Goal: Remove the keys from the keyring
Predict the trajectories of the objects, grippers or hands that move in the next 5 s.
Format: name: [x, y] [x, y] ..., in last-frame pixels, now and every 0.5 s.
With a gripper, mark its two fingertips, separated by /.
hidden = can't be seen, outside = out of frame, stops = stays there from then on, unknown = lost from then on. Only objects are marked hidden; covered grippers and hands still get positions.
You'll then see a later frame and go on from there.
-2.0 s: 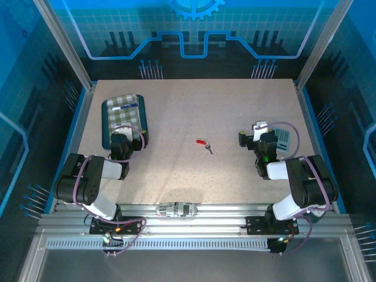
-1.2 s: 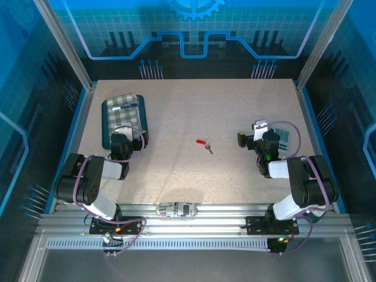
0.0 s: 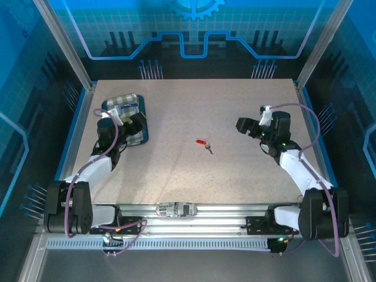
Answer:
keyring with red tag: [202, 142] [202, 142] [202, 142] [202, 143] [201, 143] [201, 143] [202, 141] [200, 130] [196, 127] [194, 133] [194, 132]
silver key: [209, 149] [209, 149] [209, 149] [208, 149] [207, 150] [207, 151] [205, 147] [201, 131] [196, 126] [194, 130] [195, 130]
robot's left gripper: [130, 120]/[142, 114] [158, 134]/[167, 131] [159, 142]/[169, 140] [158, 144]/[168, 141] [158, 144]/[167, 141] [157, 146]/[167, 143] [157, 145]/[166, 142] [166, 117]/[174, 118] [184, 118]/[188, 125] [192, 125]/[194, 130] [194, 127]/[195, 127]
robot's right gripper: [238, 121]/[250, 124] [213, 143]/[219, 143] [207, 142]/[212, 143] [205, 142]/[210, 143] [205, 144]/[207, 144] [205, 146]/[206, 146] [206, 144]/[206, 144] [202, 121]/[202, 121] [199, 123]/[199, 122] [197, 126]/[197, 126] [197, 126]/[197, 126]

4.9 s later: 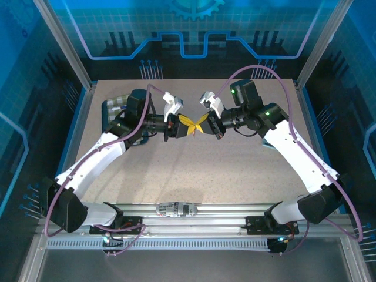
keyring with red tag: [194, 132] [195, 131] [196, 125] [197, 123] [198, 127] [196, 127] [195, 127] [195, 127] [196, 126] [197, 124] [201, 123]
silver key: [194, 130] [196, 128] [196, 123] [197, 121] [198, 126] [197, 128] [196, 128] [196, 128] [197, 126] [198, 124] [201, 122]
robot's left gripper: [194, 126]/[195, 128] [196, 127]/[196, 127] [194, 114]/[194, 114] [196, 117]/[196, 117] [196, 120]/[196, 120] [196, 121]/[196, 121] [196, 121]/[196, 121] [197, 121]/[197, 121] [197, 120]/[197, 120] [196, 119]/[196, 119] [183, 97]/[188, 119]
robot's right gripper: [197, 126]/[197, 126] [198, 126]/[202, 118] [212, 125]/[219, 118] [209, 122]/[213, 114] [203, 125]/[206, 118] [199, 124]/[201, 120] [199, 125]/[200, 119] [200, 125]/[201, 120] [200, 123]/[200, 120] [200, 121]/[200, 120] [204, 118]/[204, 118]

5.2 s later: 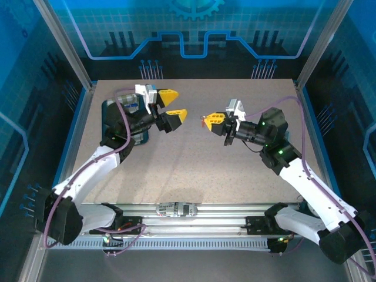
keyring with red tag: [203, 122] [201, 127] [201, 130] [200, 132] [199, 133] [198, 135] [198, 138] [199, 140] [203, 137] [208, 135] [211, 133]
silver key: [203, 121] [202, 125] [201, 128] [200, 131] [199, 132] [199, 134] [199, 139] [200, 142] [204, 139] [208, 136] [211, 134]
robot's left gripper: [178, 94]/[186, 110] [182, 111]/[185, 116] [191, 121]/[193, 129] [197, 125]/[197, 134] [199, 129]/[199, 132] [199, 131]/[199, 131] [197, 132]/[197, 132] [197, 137]/[197, 137] [199, 136]/[199, 136] [204, 135]/[204, 135] [210, 128]/[210, 128]
robot's right gripper: [206, 119]/[207, 119] [205, 123]/[205, 122] [204, 126]/[204, 125] [202, 129]/[202, 128] [201, 129]/[201, 129] [201, 131]/[203, 125] [213, 134]/[219, 124] [212, 134]/[218, 122] [210, 135]/[213, 127] [211, 136]/[214, 128] [217, 136]/[220, 129]

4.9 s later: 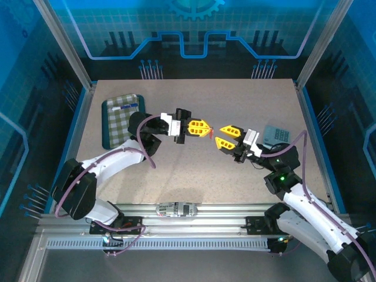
keyring with red tag: [211, 133] [210, 136] [210, 137] [209, 137] [209, 137] [207, 134] [203, 130] [200, 126] [200, 122] stops
silver key: [211, 133] [211, 136] [210, 139] [210, 143] [211, 143] [210, 138] [208, 131] [207, 124] [206, 119] stops
robot's left gripper: [211, 128]/[211, 128] [210, 131]/[210, 131] [210, 133]/[210, 133] [209, 133]/[209, 133] [210, 133]/[210, 133] [209, 133]/[209, 133] [208, 127]/[208, 132] [200, 109]/[201, 117] [191, 100]/[194, 111] [199, 111]/[200, 120] [202, 113]/[202, 120]
robot's right gripper: [217, 137]/[220, 129] [215, 135]/[218, 129] [213, 137]/[215, 131] [212, 135]/[213, 133] [211, 139]/[213, 133] [213, 134]/[213, 134] [211, 129]/[211, 129] [208, 124]/[209, 123] [208, 118]/[209, 118] stops

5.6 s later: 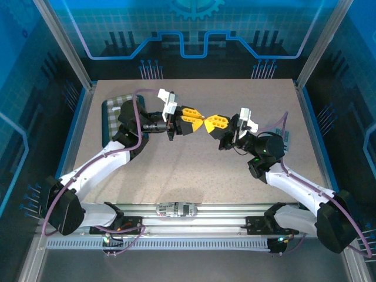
robot's right gripper: [207, 120]/[207, 120] [207, 120]/[207, 119] [213, 124]/[217, 114] [211, 125]/[213, 121] [203, 128]/[205, 121] [203, 122]/[203, 122] [204, 122]/[204, 122] [206, 126]/[206, 125] [207, 127]/[207, 126] [203, 126]/[203, 125] [202, 126]/[203, 125]

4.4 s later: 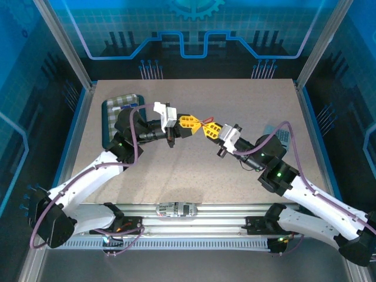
keyring with red tag: [207, 121] [206, 120] [204, 117] [203, 115] [200, 116] [200, 116] [200, 118] stops
silver key: [204, 125] [201, 125] [201, 121] [200, 120] [200, 119] [200, 118] [200, 117] [200, 116] stops
robot's left gripper: [200, 123]/[200, 123] [199, 124]/[199, 124] [199, 121]/[199, 122] [199, 120]/[199, 120] [197, 115]/[200, 122] [196, 116]/[200, 127] [190, 115]/[195, 127] [184, 107]/[186, 117] [190, 113]/[188, 122] [193, 108]/[189, 115] [193, 109]/[189, 116]
robot's right gripper: [204, 126]/[205, 126] [202, 126]/[202, 126] [201, 123]/[202, 123] [201, 121]/[201, 121] [200, 120]/[201, 120] [201, 121]/[201, 120] [209, 111]/[209, 110] [202, 120]/[202, 119] stops

